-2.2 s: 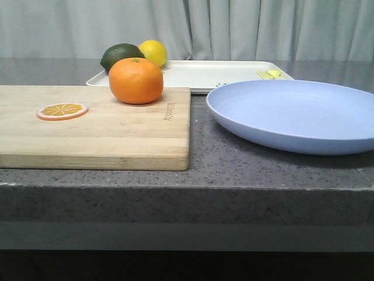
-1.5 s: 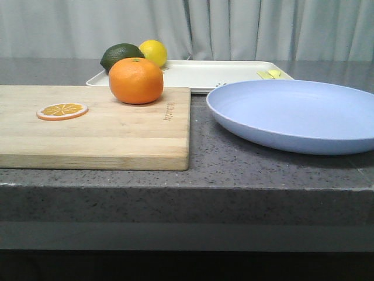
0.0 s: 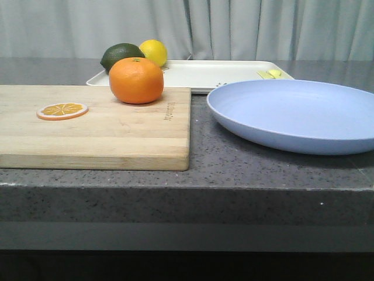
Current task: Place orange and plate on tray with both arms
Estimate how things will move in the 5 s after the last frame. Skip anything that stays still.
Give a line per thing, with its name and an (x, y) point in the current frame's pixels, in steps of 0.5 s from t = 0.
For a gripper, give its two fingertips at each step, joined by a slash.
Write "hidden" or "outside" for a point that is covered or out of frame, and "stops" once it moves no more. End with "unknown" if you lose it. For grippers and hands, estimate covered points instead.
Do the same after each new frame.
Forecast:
whole orange: (136, 81) (136, 81) (136, 81) (136, 81) (136, 81) (137, 80) (165, 66) (241, 66) (296, 95) stops
left black gripper: outside outside outside (62, 23)/(116, 35) (112, 60)/(162, 73) (120, 73)/(169, 87) (145, 66)/(196, 82) (219, 63)/(274, 81) (272, 84)/(331, 103) (253, 2)/(330, 4) outside

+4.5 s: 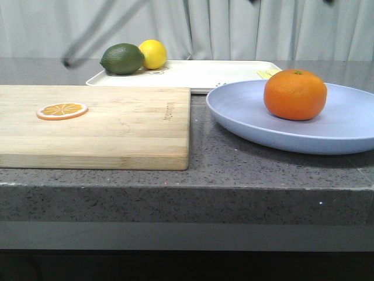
whole orange: (296, 95) (296, 95) (296, 95) (296, 95) (296, 95) (296, 95) (296, 95) (293, 92) (281, 66) (244, 39) (207, 38)
light blue plate: (307, 117) (307, 117) (307, 117) (307, 117) (307, 117) (307, 117) (307, 116) (306, 114) (293, 87) (251, 56) (209, 51)
right black gripper: outside outside outside outside outside (371, 103)/(373, 134) (373, 121)/(373, 138) (373, 117)/(373, 135) (359, 86)/(364, 102) (309, 57)/(316, 70) (259, 53)/(266, 64)

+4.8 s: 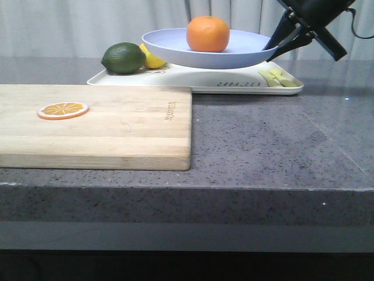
whole orange: (208, 35) (205, 43) (201, 51) (198, 60) stops
light blue plate: (210, 49) (206, 56) (203, 63) (200, 71) stops
right black gripper: (262, 51)/(267, 61) (255, 55)/(264, 67) (247, 60)/(260, 72) (240, 64)/(257, 78) (267, 12)/(285, 20) outside outside outside outside outside outside

